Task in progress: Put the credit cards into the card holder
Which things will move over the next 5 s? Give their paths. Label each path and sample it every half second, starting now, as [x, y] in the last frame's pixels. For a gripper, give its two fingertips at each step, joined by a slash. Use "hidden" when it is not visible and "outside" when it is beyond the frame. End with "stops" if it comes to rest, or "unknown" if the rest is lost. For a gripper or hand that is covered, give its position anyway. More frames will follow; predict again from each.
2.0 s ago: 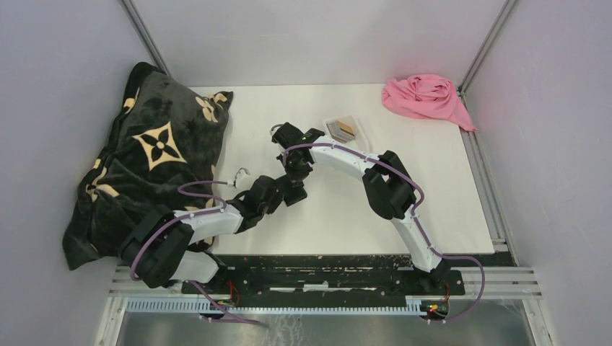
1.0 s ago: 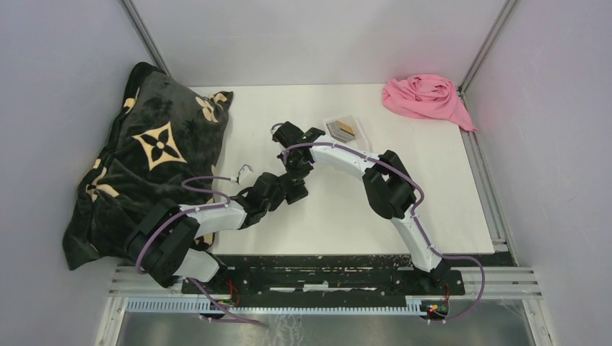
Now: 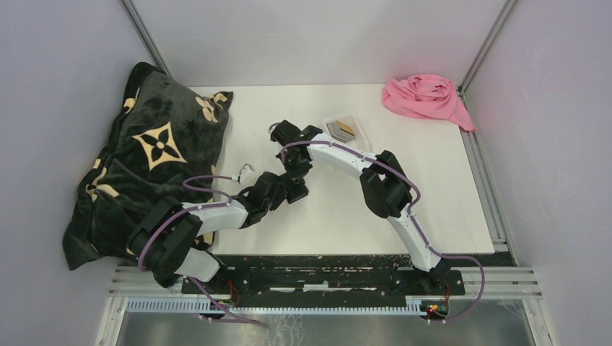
robot's left gripper: [284, 192]/[284, 192] [284, 192]/[284, 192] [285, 192]/[285, 192] [285, 193]/[285, 193] [285, 191]/[285, 191] [281, 194]/[281, 194] [281, 187]/[282, 186] [275, 184]/[278, 181] [272, 192]/[277, 187] [272, 195]/[279, 188] [272, 201]/[279, 194]
robot's right gripper: [294, 183]/[294, 183] [294, 183]/[294, 183] [293, 184]/[293, 184] [293, 184]/[293, 184] [286, 191]/[289, 189] [284, 195]/[290, 191] [285, 186]/[292, 181] [290, 160]/[290, 160] [296, 173]/[312, 164] [302, 164]/[312, 160] [299, 178]/[308, 173]

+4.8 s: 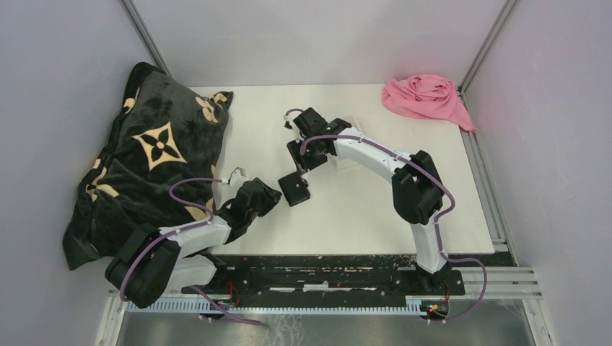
robot's left gripper: [272, 199]/[279, 193] [275, 200]/[281, 194] [276, 199]/[282, 193] [277, 199]/[283, 193] [277, 198]/[284, 192] [279, 198]/[285, 192] [282, 197]/[287, 191] stops
robot's right gripper: [299, 174]/[309, 169] [301, 179]/[308, 175] [300, 179]/[306, 176] [301, 180]/[304, 178] [302, 180]/[302, 180] [296, 183]/[296, 183] [294, 185]/[294, 185] [293, 186]/[293, 186] [296, 184]/[296, 184] [298, 181]/[298, 181] [299, 180]/[299, 180]

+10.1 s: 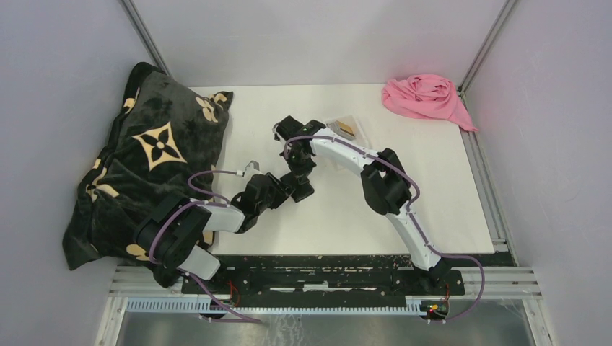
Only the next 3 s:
robot's left gripper: [289, 193]/[293, 189] [291, 191]/[295, 187] [292, 189]/[299, 184] [287, 191]/[297, 184] [270, 180]/[284, 172] [247, 156]/[271, 146] [234, 164]/[260, 158]
robot's right gripper: [299, 182]/[299, 182] [300, 181]/[300, 181] [297, 182]/[301, 181] [292, 176]/[300, 174] [291, 150]/[305, 145] [338, 131]/[365, 123] [367, 139]/[395, 133]

